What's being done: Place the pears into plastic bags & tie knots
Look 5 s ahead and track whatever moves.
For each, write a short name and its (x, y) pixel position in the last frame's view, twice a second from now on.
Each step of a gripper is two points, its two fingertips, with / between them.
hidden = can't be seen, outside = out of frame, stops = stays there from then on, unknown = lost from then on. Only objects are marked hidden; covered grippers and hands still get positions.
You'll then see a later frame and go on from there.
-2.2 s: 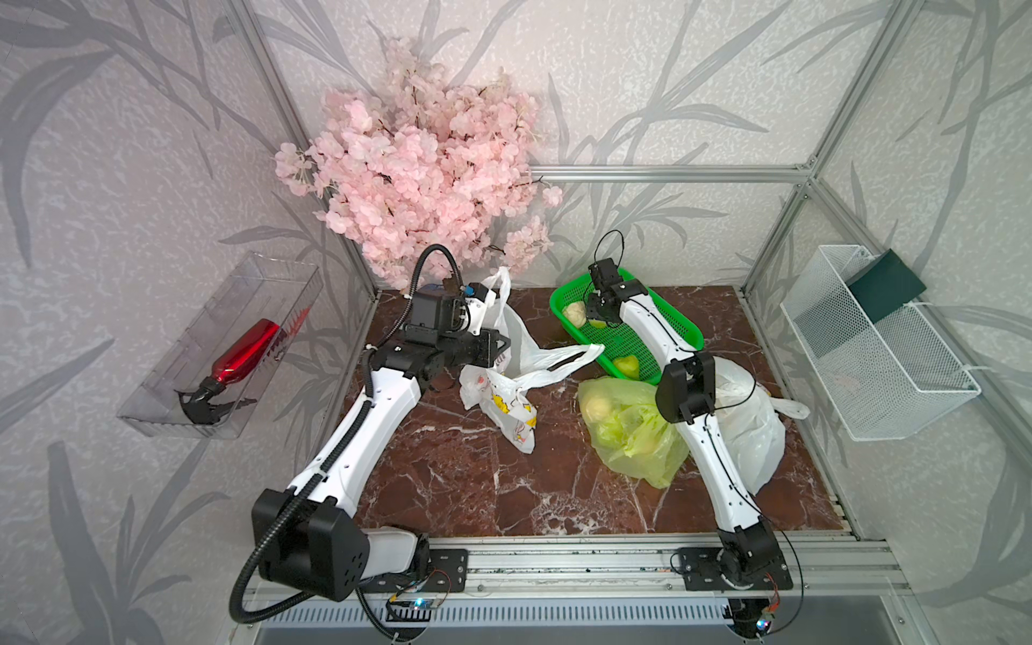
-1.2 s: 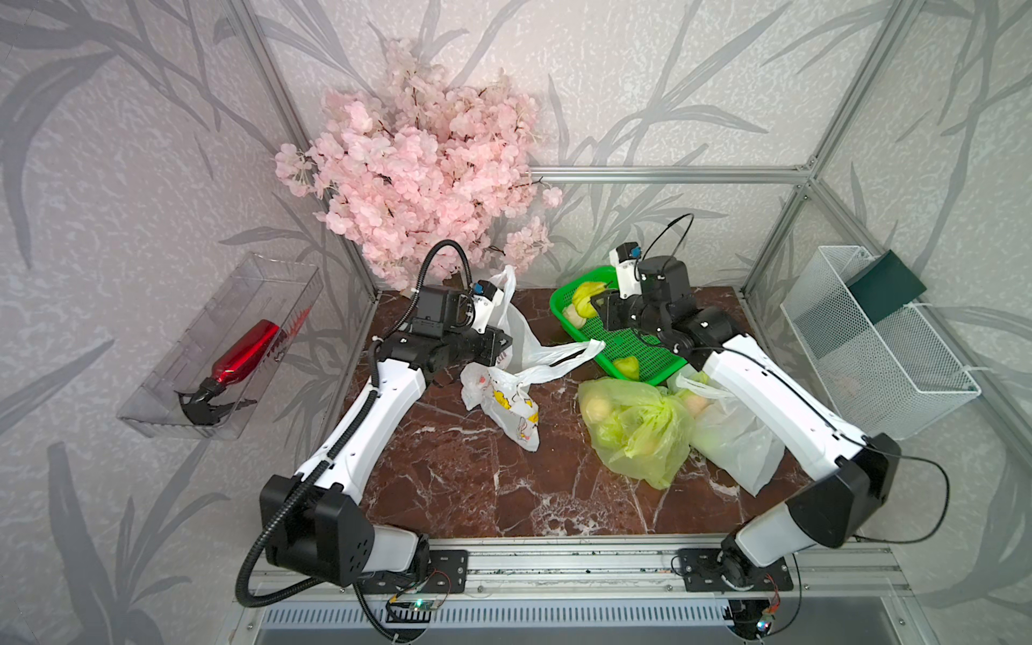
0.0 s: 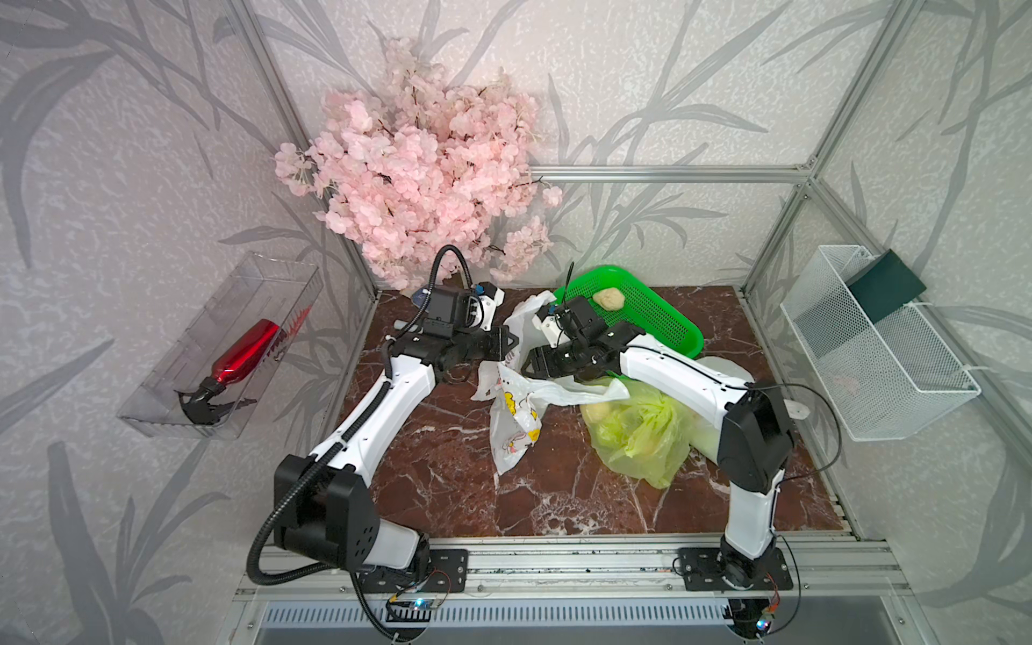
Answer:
robot's left gripper: (517, 341)/(517, 341) (486, 344)/(486, 344) (493, 348)/(493, 348) (493, 347)/(494, 347) (493, 347)/(494, 347) (497, 347)/(498, 347) (497, 346)/(498, 346) (497, 346)/(498, 346) (499, 351)/(500, 351) stops
robot's right gripper: (523, 371)/(544, 367) (576, 306)/(599, 312) (567, 311)/(594, 317) (566, 310)/(584, 315) (580, 318)/(600, 320) (516, 345)/(534, 340) (509, 368)/(534, 362) (596, 291)/(622, 300) (594, 304)/(617, 320) (597, 298)/(610, 311) (606, 309)/(613, 314)

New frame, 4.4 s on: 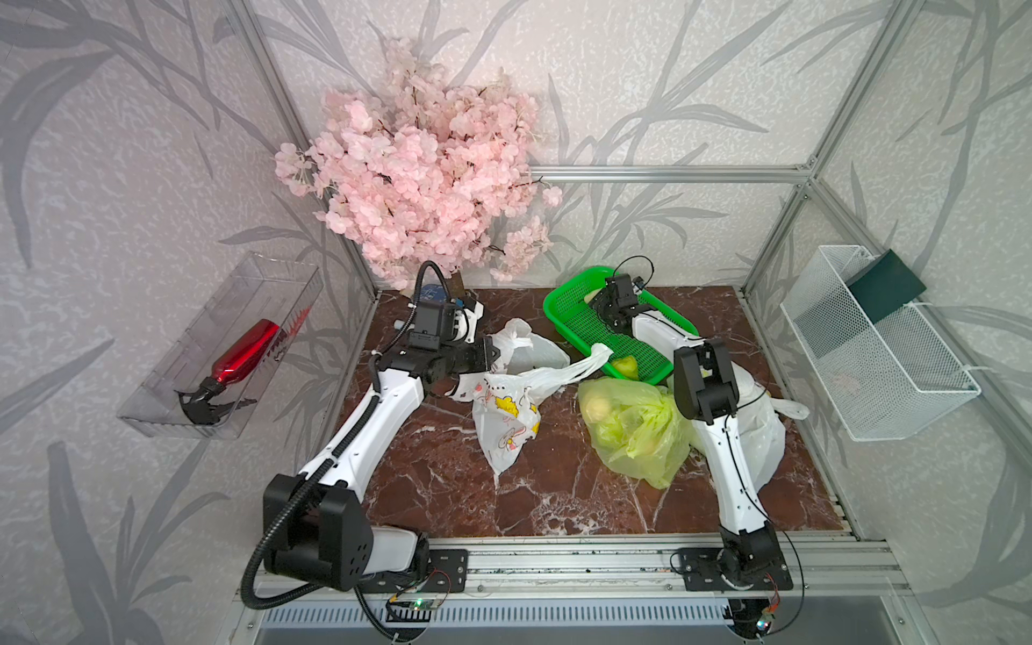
beige pear: (598, 298) (598, 298) (598, 297) (598, 298) (602, 299) (582, 312) (538, 343) (519, 366) stops
robot's right gripper: (597, 299)/(613, 315) (602, 312)/(610, 318) (598, 282)/(620, 297) (592, 290)/(611, 305) (599, 302)/(611, 310) (578, 295)/(593, 298) (521, 357)/(536, 359) (536, 356)/(558, 357) (618, 344)/(647, 348) (618, 373)/(639, 374) (603, 346)/(623, 347)

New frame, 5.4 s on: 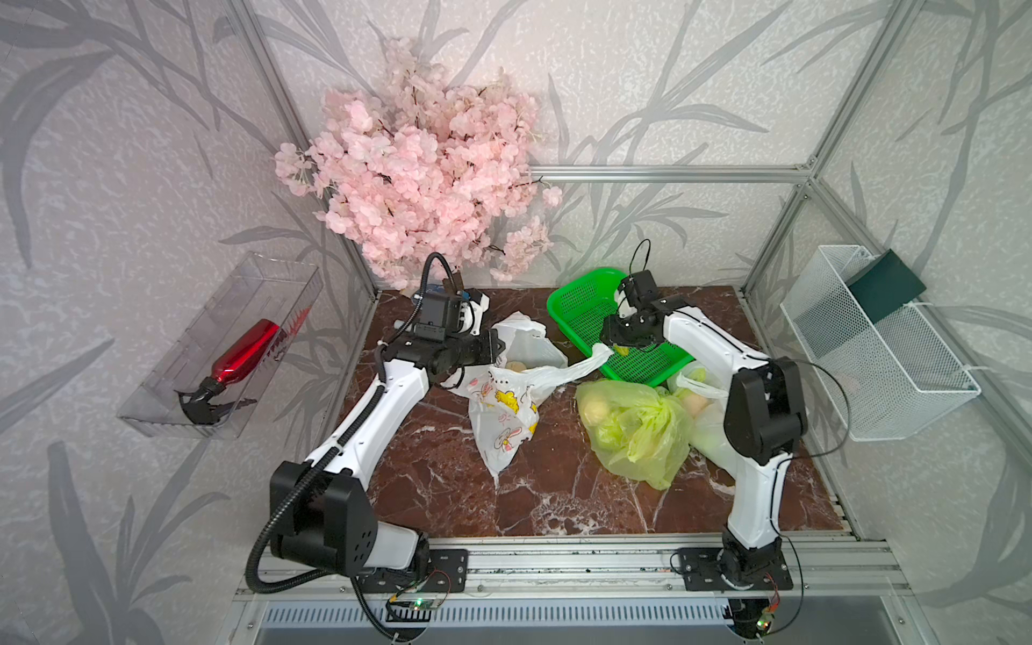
white printed plastic bag: (510, 389) (510, 389) (509, 385) (508, 388) (510, 390) (507, 386) (501, 369) (512, 375) (518, 381) (517, 376) (520, 365)
yellow pear: (622, 343) (569, 321) (540, 360) hidden hidden hidden hidden hidden hidden hidden hidden
robot's left gripper: (504, 347)/(505, 346) (507, 345)/(507, 345) (512, 338)/(513, 338) (500, 346)/(501, 346) (498, 347)/(499, 347) (498, 348)/(499, 348) (456, 338)/(457, 337) (469, 359)/(489, 355) (461, 321)/(492, 324) (477, 301)/(497, 304) (479, 274)/(480, 274)
robot's right gripper: (600, 338)/(620, 339) (557, 329)/(577, 328) (514, 357)/(532, 358) (499, 371)/(529, 369) (585, 361)/(619, 367) (584, 357)/(607, 362) (541, 283)/(542, 283) (549, 299)/(551, 298) (554, 297)/(555, 297) (551, 297)/(552, 297) (570, 288)/(571, 288)

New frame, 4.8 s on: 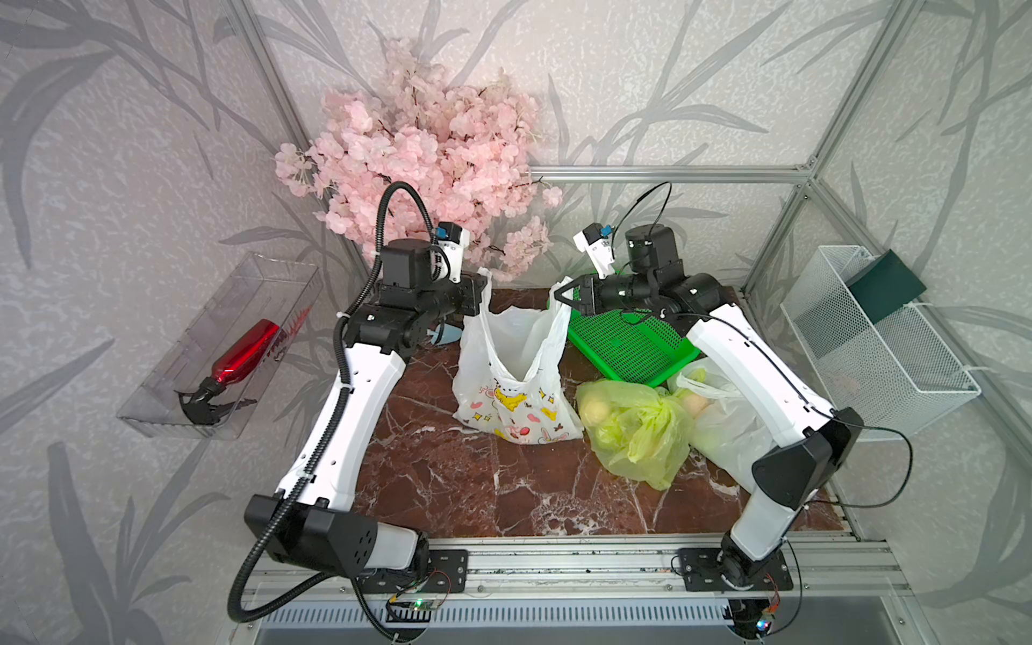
white printed plastic bag: (516, 372) (525, 354) (527, 358) stops
robot's left gripper: (485, 280)/(487, 280) (481, 279)/(482, 279) (478, 293)/(479, 293) (482, 300)/(483, 300) (482, 289)/(483, 289) (483, 289)/(484, 289) (487, 290)/(489, 290) (441, 296)/(468, 294) (467, 331)/(488, 334) (495, 347)/(496, 347) (499, 358)/(499, 358)
robot's right gripper: (556, 295)/(557, 294) (574, 282)/(575, 282) (580, 276)/(581, 276) (551, 307)/(578, 287) (503, 343)/(531, 309) (473, 326)/(500, 302) (467, 306)/(479, 295) (481, 304)/(482, 304) (482, 298)/(483, 298) (481, 294)/(489, 291) (472, 277)/(473, 277)

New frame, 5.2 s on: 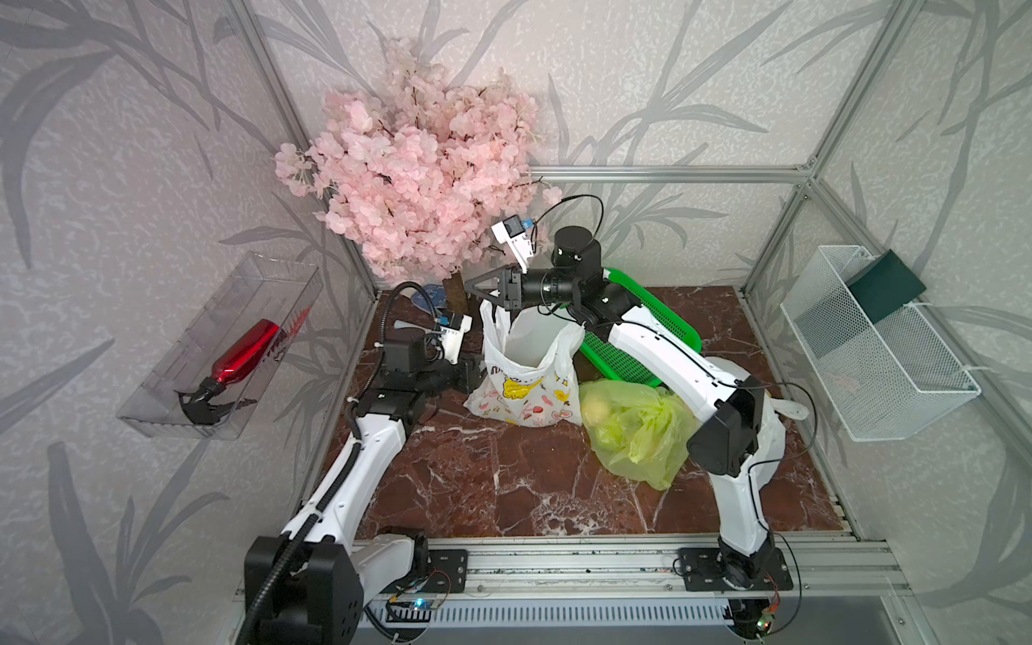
robot's left gripper: (483, 355)/(495, 360) (469, 318)/(491, 334) (498, 317)/(514, 336) (506, 312)/(520, 333) (516, 324)/(516, 325) (494, 336)/(513, 360) (490, 312)/(507, 339) (506, 306)/(515, 321) (501, 315)/(512, 335) (511, 315)/(522, 329) (508, 318)/(508, 319)
robot's right gripper: (466, 285)/(467, 285) (464, 294)/(464, 293) (461, 298)/(461, 298) (461, 294)/(461, 294) (463, 293)/(463, 293) (464, 292)/(464, 292) (464, 293)/(464, 293) (471, 283)/(471, 283) (471, 280)/(471, 280) (468, 272)/(468, 273) (476, 260)/(481, 265)

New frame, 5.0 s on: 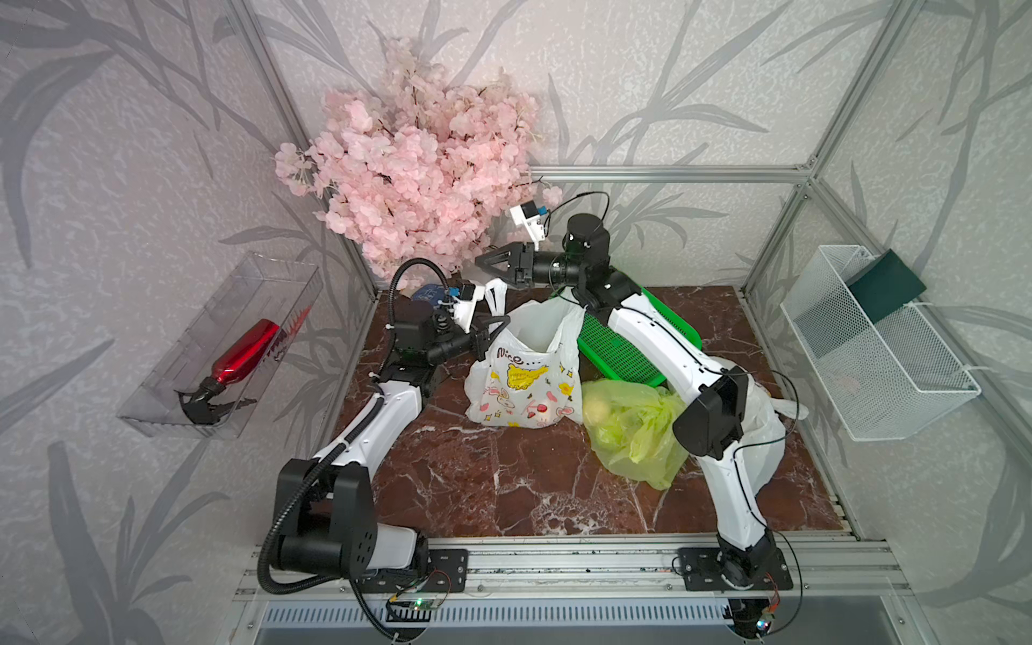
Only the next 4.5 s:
white printed plastic bag: (526, 363) (521, 365) (518, 367) (518, 368) (519, 368) (521, 371) (521, 379) stops
robot's left gripper: (508, 318)/(508, 319) (471, 322)/(472, 322) (472, 323)/(472, 323) (471, 325)/(471, 325) (469, 321)/(470, 321) (507, 328)/(508, 329) (508, 338)/(515, 345) (514, 322)/(524, 334) (519, 327)/(519, 328) (520, 335)/(521, 336)
robot's right gripper: (476, 260)/(481, 265) (538, 279)/(549, 276) (569, 305)/(585, 301) (553, 307)/(569, 302) (556, 299)/(557, 299) (525, 339)/(526, 338) (527, 346)/(528, 345) (522, 352)/(523, 350) (530, 331)/(542, 322) (499, 293)/(511, 290)

